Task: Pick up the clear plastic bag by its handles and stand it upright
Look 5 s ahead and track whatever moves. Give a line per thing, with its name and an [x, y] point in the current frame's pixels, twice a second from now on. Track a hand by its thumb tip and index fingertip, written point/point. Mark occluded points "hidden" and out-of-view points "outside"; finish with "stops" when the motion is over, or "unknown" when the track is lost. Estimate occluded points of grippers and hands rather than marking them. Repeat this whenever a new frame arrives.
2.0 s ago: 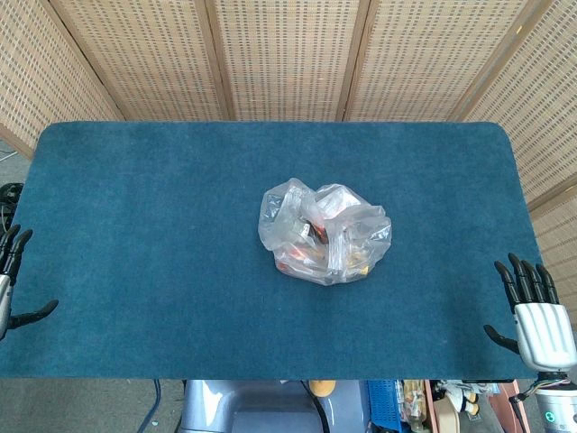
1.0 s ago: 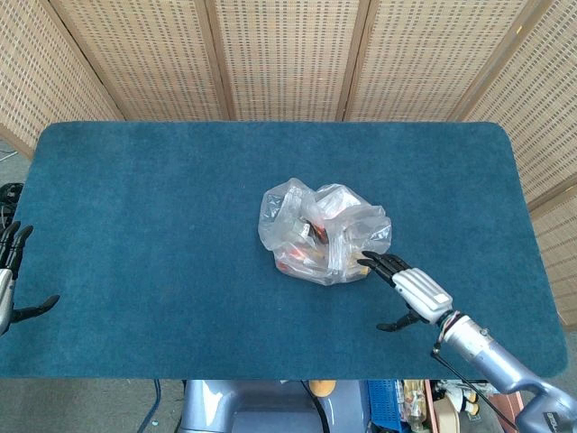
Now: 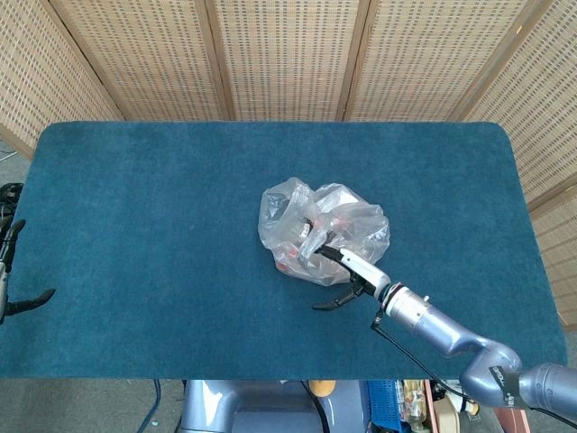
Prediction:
left robot hand: [54, 290]/[24, 220] [53, 288]/[24, 219] [54, 288]/[24, 218] [54, 288]/[24, 218] [53, 288]/[23, 218] [54, 288]/[23, 217] [55, 287]/[25, 217] [56, 286]/[27, 217] [58, 285]/[29, 217] [63, 282]/[36, 212] [77, 269]/[55, 200]
right robot hand: [313, 307]/[315, 252] [304, 277]/[294, 235] [301, 266]/[288, 224] [297, 254]/[288, 210] [288, 262]/[280, 223] [284, 259]/[280, 217] [270, 245]/[261, 225] [275, 235]/[277, 237] [293, 238]/[302, 255] [310, 240]/[320, 256] [317, 247]/[331, 260]

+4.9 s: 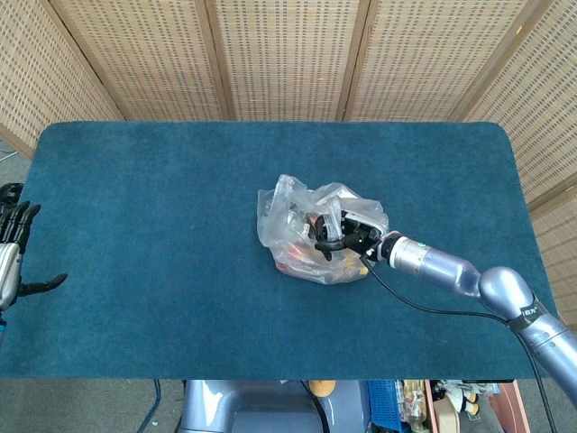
left robot hand: [67, 275]/[40, 206] [116, 244]/[118, 175] [191, 211]/[214, 161] [241, 195]/[273, 159] [287, 176]/[299, 150] [285, 182]/[294, 166] [266, 189]/[276, 177] [274, 184]/[287, 156] [284, 185]/[300, 152] [288, 183]/[305, 151] [289, 185]/[306, 152]
right robot hand: [316, 245]/[329, 260] [321, 255]/[337, 262] [323, 261]/[339, 264] [329, 259]/[345, 261] [329, 259]/[345, 261] [329, 259]/[345, 262] [328, 256]/[344, 259] [322, 241]/[334, 250] [308, 230]/[312, 239] [292, 232]/[289, 226] [284, 225]/[279, 212]

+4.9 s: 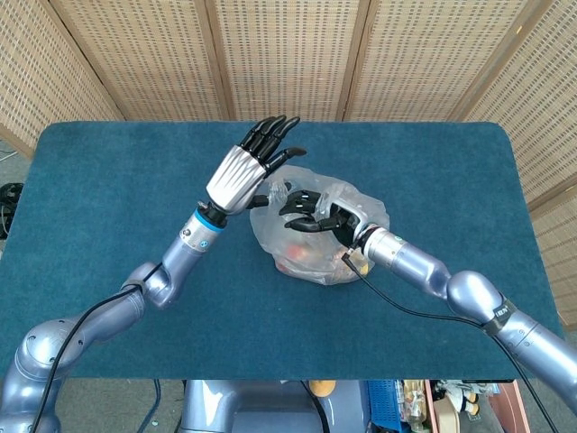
left robot hand: [288, 185]/[306, 152] [292, 183]/[309, 150] [290, 181]/[307, 147] [290, 180]/[307, 146] [288, 179]/[305, 146] [288, 178]/[304, 143] [298, 177]/[313, 142] [299, 177]/[313, 142] [299, 177]/[315, 141] [298, 175]/[313, 138] [288, 180]/[305, 124]
right robot hand: [285, 226]/[279, 213] [279, 223]/[279, 207] [278, 216]/[280, 199] [276, 213]/[278, 198] [282, 207]/[286, 177] [279, 215]/[274, 196] [270, 218]/[260, 216] [270, 218]/[258, 216] [269, 218]/[257, 217] [266, 219]/[259, 221] [271, 215]/[264, 220]

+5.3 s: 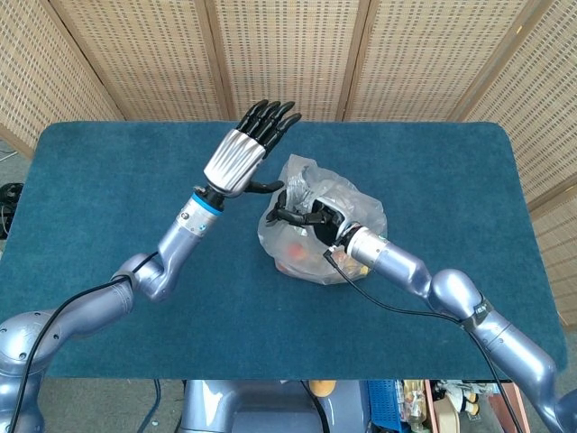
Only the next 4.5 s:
clear plastic bag with snacks: [321, 223] [322, 222] [323, 218] [323, 215] [322, 214] [324, 213] [327, 213] [328, 212] [325, 209] [312, 190]
left robot hand: [283, 183]/[300, 115] [248, 168]/[258, 97] [177, 163]/[171, 89] [154, 177]/[145, 105] [119, 201]/[101, 130] [93, 216]/[65, 147] [75, 225]/[40, 160] [60, 239]/[22, 184] [48, 261]/[21, 189] [49, 262]/[20, 191]
right robot hand: [274, 212]/[268, 219] [282, 204]/[274, 211] [290, 189]/[282, 194] [296, 173]/[286, 177] [291, 168]/[285, 176] [290, 172]/[308, 197] [293, 174]/[328, 199] [307, 162]/[333, 192] [298, 147]/[330, 178] [276, 120]/[317, 157]

